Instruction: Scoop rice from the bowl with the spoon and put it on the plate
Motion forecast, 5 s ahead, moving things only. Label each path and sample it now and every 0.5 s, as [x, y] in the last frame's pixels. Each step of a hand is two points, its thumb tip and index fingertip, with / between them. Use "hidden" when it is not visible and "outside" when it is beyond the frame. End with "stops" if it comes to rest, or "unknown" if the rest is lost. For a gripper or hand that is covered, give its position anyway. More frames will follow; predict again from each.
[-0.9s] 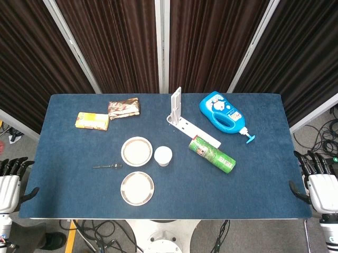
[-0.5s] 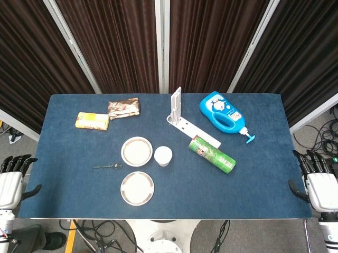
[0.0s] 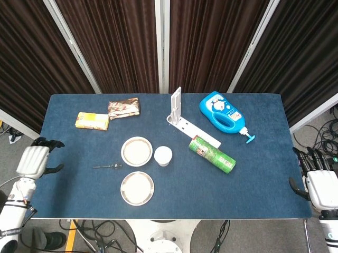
clear plastic spoon: [108, 166] [108, 166] [108, 166] [108, 166] [107, 166] [101, 161] [109, 147] [125, 143] [129, 149] stops
left robot hand: [63, 166]/[64, 145] [91, 167]/[96, 153] [99, 168]/[101, 161] [99, 169]/[100, 164] [98, 168]/[99, 164] [91, 162]/[94, 158] [98, 145]/[101, 140] [117, 139]/[121, 136] [123, 145]/[127, 142] [120, 145]/[123, 141] [116, 146]/[118, 141]
right robot hand: [290, 178]/[293, 148] [292, 178]/[296, 149] [294, 180]/[297, 150] [295, 181]/[298, 151] [295, 181]/[298, 151] [296, 181]/[299, 151] [298, 179]/[302, 148] [301, 180]/[305, 149] stops

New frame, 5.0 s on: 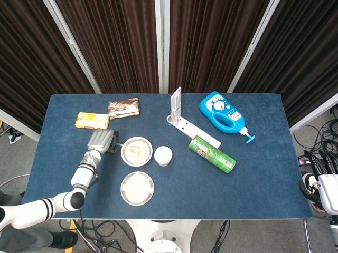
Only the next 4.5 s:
clear plastic spoon: [128, 148] [132, 142] [147, 145] [156, 148] [155, 150] [154, 150] [148, 152] [137, 178] [134, 185] [134, 186]
left robot hand: [116, 146]/[118, 141] [120, 140]/[123, 135] [136, 142]/[139, 137] [146, 143]/[150, 139] [148, 145]/[154, 140] [148, 145]/[153, 140] [137, 147]/[140, 142] [127, 173]/[131, 168] [125, 181]/[129, 173] [84, 175]/[85, 156]
right robot hand: [300, 181]/[304, 151] [299, 180]/[303, 150] [302, 181]/[307, 150] [304, 182]/[309, 151] [305, 182]/[309, 152] [306, 183]/[311, 153] [305, 183]/[310, 152] [302, 182]/[307, 152] stops

